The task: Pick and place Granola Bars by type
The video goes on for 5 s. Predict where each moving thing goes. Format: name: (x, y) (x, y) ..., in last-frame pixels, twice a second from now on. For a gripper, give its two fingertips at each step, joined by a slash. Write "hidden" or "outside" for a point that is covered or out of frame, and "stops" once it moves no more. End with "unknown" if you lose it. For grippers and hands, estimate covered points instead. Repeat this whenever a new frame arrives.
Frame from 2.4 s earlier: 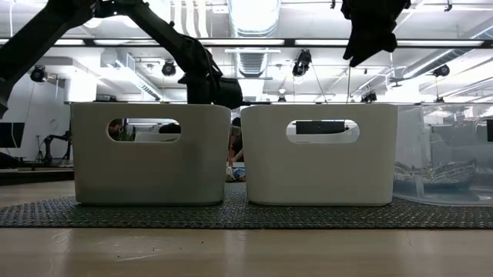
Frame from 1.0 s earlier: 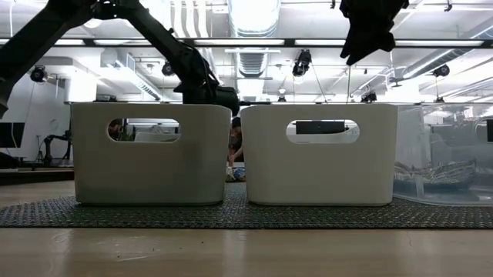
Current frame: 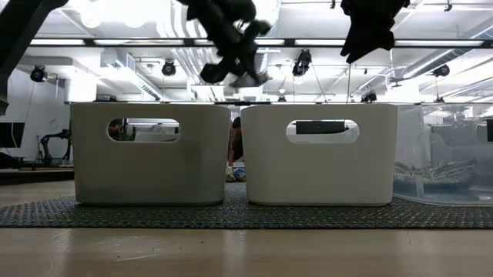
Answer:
blue and orange granola bar: (249, 80) (283, 36) (319, 1) (364, 3) (404, 12) (424, 25) (422, 50) (412, 79) (412, 105) (423, 145) (426, 171)
robot's left gripper: (253, 86)/(255, 84) (282, 52)/(283, 50) outside outside (410, 3)/outside (438, 2)/outside (435, 31)/(436, 27) (416, 74)/(418, 71) (407, 91)/(410, 86) (399, 101)/(409, 87) (400, 98)/(410, 84)
robot's right gripper: (342, 56)/(347, 63) (357, 38)/(358, 43) (386, 14)/(386, 14) (391, 10)/(391, 10) (392, 16)/(392, 16) (393, 19)/(393, 19) (393, 18)/(393, 18) (393, 19)/(393, 19) (391, 20)/(391, 20) (388, 24)/(388, 24) (389, 24)/(389, 24)

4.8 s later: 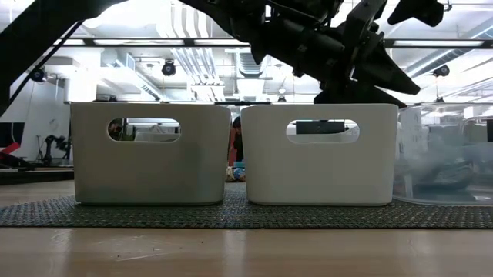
robot's left gripper: (399, 101)/(409, 87) (395, 93)/(404, 79) (384, 62)/(384, 62) (323, 63)/(323, 63) (237, 47)/(237, 47) (211, 47)/(211, 47) stops
robot's right gripper: (389, 24)/(389, 24) (389, 24)/(389, 24) (389, 24)/(389, 24) (388, 23)/(388, 23) (375, 22)/(375, 22) (343, 34)/(343, 34) (312, 49)/(316, 52) (289, 69)/(300, 75) (274, 82)/(288, 89) (269, 101)/(288, 108) (265, 134)/(286, 138)

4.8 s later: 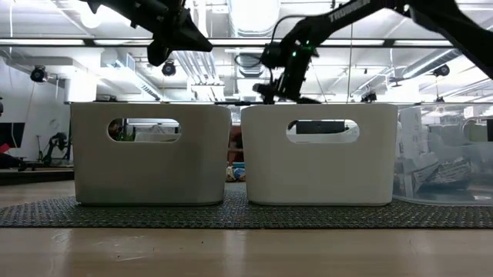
robot's right gripper: (267, 123)/(288, 128) (264, 144)/(284, 149) (263, 161)/(284, 166) (265, 168)/(287, 172) (266, 170)/(288, 174) (268, 174)/(291, 177) (275, 176)/(288, 178) (278, 176)/(282, 177) (282, 171)/(285, 172) (277, 128)/(280, 129) (268, 61)/(270, 63)

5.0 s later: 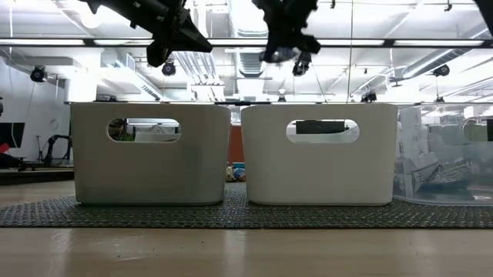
dark blue granola bar: (279, 55) (301, 32) (310, 56) (316, 75) (313, 75) hidden hidden hidden hidden hidden hidden
robot's left gripper: (211, 49)/(211, 49) (209, 52)/(209, 52) (206, 57)/(206, 57) (206, 56)/(206, 56) (206, 56)/(206, 56) (206, 56)/(206, 56) (206, 56)/(206, 56) (208, 53)/(208, 53) (213, 45)/(213, 45) (215, 10)/(215, 10) (221, 21)/(222, 19)
robot's right gripper: (268, 61)/(270, 63) (283, 43)/(286, 46) (280, 64)/(284, 68) (289, 90)/(293, 94) (286, 87)/(291, 93) (283, 89)/(294, 103) (285, 76)/(286, 78) (311, 12)/(311, 12) outside (340, 15)/(340, 15) (346, 32)/(346, 32)

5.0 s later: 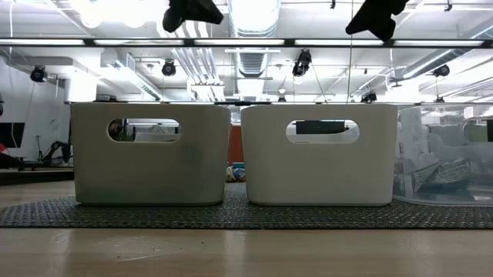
robot's left gripper: (221, 21)/(222, 19) (222, 43)/(231, 35) (214, 69)/(226, 64) (220, 96)/(232, 91) (213, 128)/(227, 126) (210, 149)/(224, 148) (205, 156)/(219, 156) (211, 156)/(221, 155) (213, 156)/(211, 155) (226, 155)/(214, 155) (219, 171)/(204, 172)
robot's right gripper: (346, 32)/(346, 32) (346, 29)/(346, 29) (347, 31)/(347, 31) (347, 32)/(347, 32) (352, 38)/(352, 38) (353, 44)/(353, 44) (353, 44)/(353, 44) (353, 44)/(353, 44) (353, 44)/(353, 44) (353, 44)/(353, 44) (355, 40)/(355, 40)

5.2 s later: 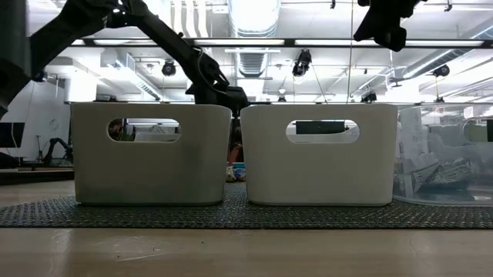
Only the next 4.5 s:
brown granola bar: hidden hidden hidden hidden hidden (249, 79) (254, 60) (266, 32) (291, 13) (339, 3)
robot's left gripper: (221, 174)/(206, 175) (221, 176)/(209, 177) (218, 179)/(212, 180) (217, 174)/(215, 174) (216, 142)/(213, 142) (247, 88)/(245, 88) (251, 65)/(249, 65) (264, 34)/(262, 33) (289, 3)/(287, 1) outside
robot's right gripper: (355, 40)/(355, 40) (355, 40)/(355, 40) (355, 40)/(355, 40) (355, 40)/(355, 40) (355, 38)/(355, 38) (373, 10)/(373, 10) outside stops

